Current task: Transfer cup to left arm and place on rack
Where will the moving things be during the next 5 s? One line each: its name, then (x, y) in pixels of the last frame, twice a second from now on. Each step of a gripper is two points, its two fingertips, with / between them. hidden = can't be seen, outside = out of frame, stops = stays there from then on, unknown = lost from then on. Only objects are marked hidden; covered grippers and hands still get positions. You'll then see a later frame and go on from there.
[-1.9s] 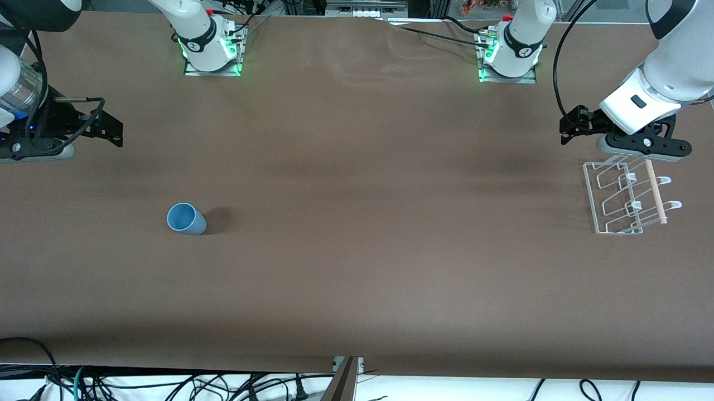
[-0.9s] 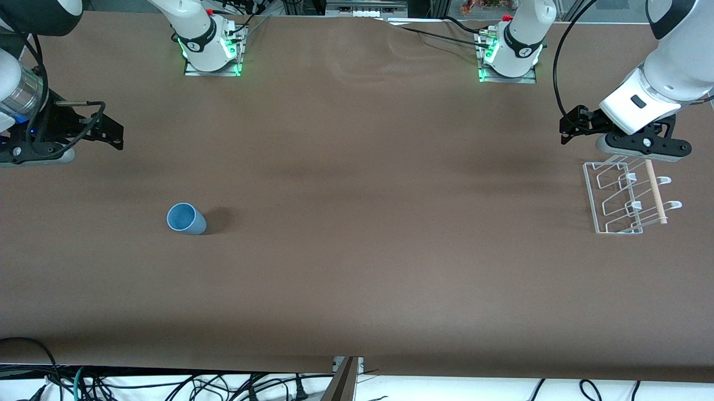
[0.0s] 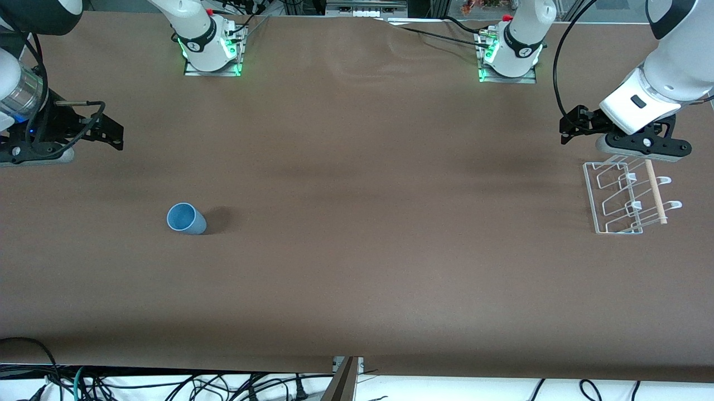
blue cup: (186, 218) (186, 218) (186, 218) (186, 218) (186, 218) (186, 218) (191, 221) (216, 223) (266, 219) (318, 207) (362, 190)
robot's left gripper: (564, 140)/(607, 147) (564, 140)/(607, 147) (563, 140)/(606, 147) (563, 140)/(606, 147) (563, 140)/(606, 147) (563, 140)/(606, 147) (562, 140)/(606, 147) (562, 140)/(606, 146) (562, 139)/(605, 146) (531, 136)/(569, 145) (492, 137)/(522, 159)
robot's right gripper: (72, 149)/(119, 146) (77, 163)/(121, 162) (109, 191)/(147, 190) (138, 209)/(172, 207) (149, 216)/(181, 215) (160, 217)/(183, 217) (173, 219)/(175, 219) (195, 226)/(197, 226) (251, 222)/(252, 222) (302, 210)/(304, 210) (365, 187)/(366, 187)

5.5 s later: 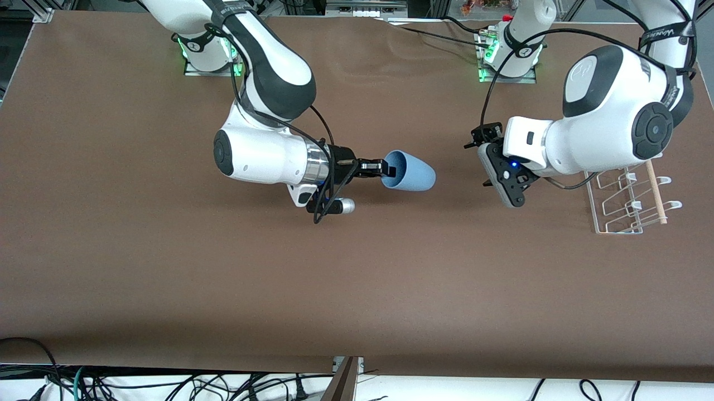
blue cup: (408, 172) (411, 172) (412, 172) (411, 173) (413, 172) (454, 162) (515, 155) hidden hidden (672, 186) (666, 187)
robot's left gripper: (467, 146)/(484, 181) (448, 150)/(453, 190) (429, 159)/(436, 199) (411, 158)/(416, 193) (414, 157)/(417, 190) (459, 147)/(462, 179) (521, 137)/(529, 168) (590, 132)/(606, 160) (650, 143)/(673, 169) (665, 174)/(685, 199) (659, 176)/(676, 199)
robot's right gripper: (392, 172)/(394, 172) (396, 171)/(398, 171) (396, 172)/(397, 172) (395, 172)/(397, 172) (390, 174)/(397, 174) (365, 185)/(388, 187) (310, 198)/(334, 200) (233, 215)/(263, 212) (151, 213)/(189, 211) (76, 182)/(122, 184) (75, 158)/(121, 160)

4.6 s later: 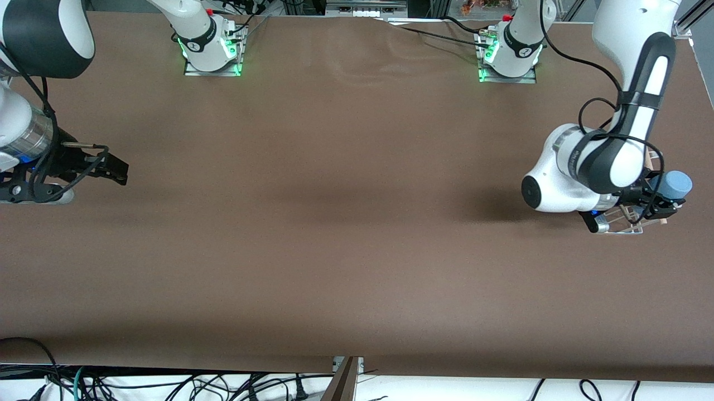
blue cup: (672, 186) (665, 188) (658, 189) (654, 191) (643, 197) (626, 207) (619, 208) hidden hidden hidden (618, 208)
robot's left gripper: (663, 176)/(682, 201) (656, 175)/(672, 198) (650, 180)/(665, 203) (649, 181)/(664, 204) (643, 186)/(657, 208) (639, 189)/(652, 212) (640, 189)/(656, 215) (644, 188)/(671, 212) (605, 182)/(644, 198) (567, 185)/(606, 188) (585, 163)/(630, 166)
robot's right gripper: (77, 178)/(123, 180) (70, 151)/(116, 154) (56, 151)/(104, 150) (65, 153)/(111, 152) stops

